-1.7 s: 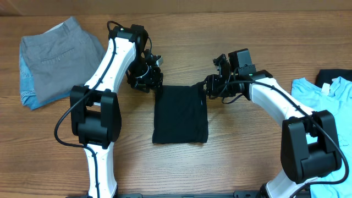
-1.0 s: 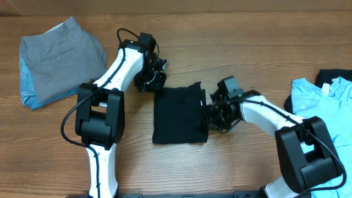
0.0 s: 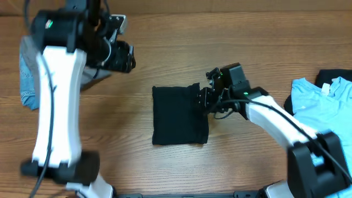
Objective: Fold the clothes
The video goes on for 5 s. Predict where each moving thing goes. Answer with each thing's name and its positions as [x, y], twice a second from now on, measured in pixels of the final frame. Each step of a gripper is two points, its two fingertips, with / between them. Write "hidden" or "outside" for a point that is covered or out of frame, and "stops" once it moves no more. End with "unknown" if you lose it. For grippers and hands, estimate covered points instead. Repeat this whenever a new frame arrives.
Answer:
black folded garment: [180, 115] [180, 116] [179, 116] [180, 118] [182, 119] [183, 120] [137, 79] [79, 39] [67, 50] stops
robot's left gripper: [113, 64]/[133, 65] [149, 109]/[161, 111] [153, 136]/[156, 136] [138, 115]/[161, 113] [157, 117]/[173, 112] [169, 121]/[170, 121] [123, 64]/[125, 63] [63, 43]/[65, 42] [13, 66]/[32, 50] [56, 18]/[93, 26] [118, 81]/[159, 99]
robot's right gripper: [191, 104]/[194, 104] [191, 108]/[192, 109] [191, 109]/[192, 110] [195, 116]/[199, 117] [199, 125]/[202, 126] [202, 128]/[202, 128] [207, 113]/[207, 113] [210, 123]/[211, 123] [211, 126]/[212, 126] [214, 103]/[217, 103] [213, 94]/[239, 86]

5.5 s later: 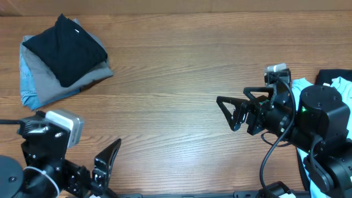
robot's left gripper: [76, 119]/[120, 138] [78, 118]/[122, 136] [79, 118]/[122, 136] [79, 118]/[122, 136] [79, 118]/[122, 136] [79, 118]/[122, 136] [79, 118]/[122, 136] [79, 118]/[122, 136] [79, 118]/[122, 136] [44, 114]/[92, 112] [47, 108]/[87, 99]
robot's right gripper: [219, 102]/[245, 91] [222, 105]/[249, 96] [261, 103]/[297, 96] [248, 118]/[279, 112] [240, 120]/[268, 112] stops

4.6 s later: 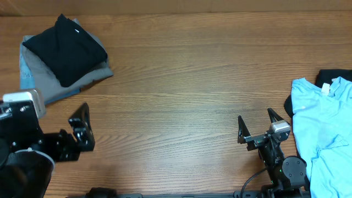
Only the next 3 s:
robot's left gripper: [37, 109]/[84, 102] [53, 112]/[91, 104] [81, 120]/[113, 118] [90, 118]/[119, 116] stops

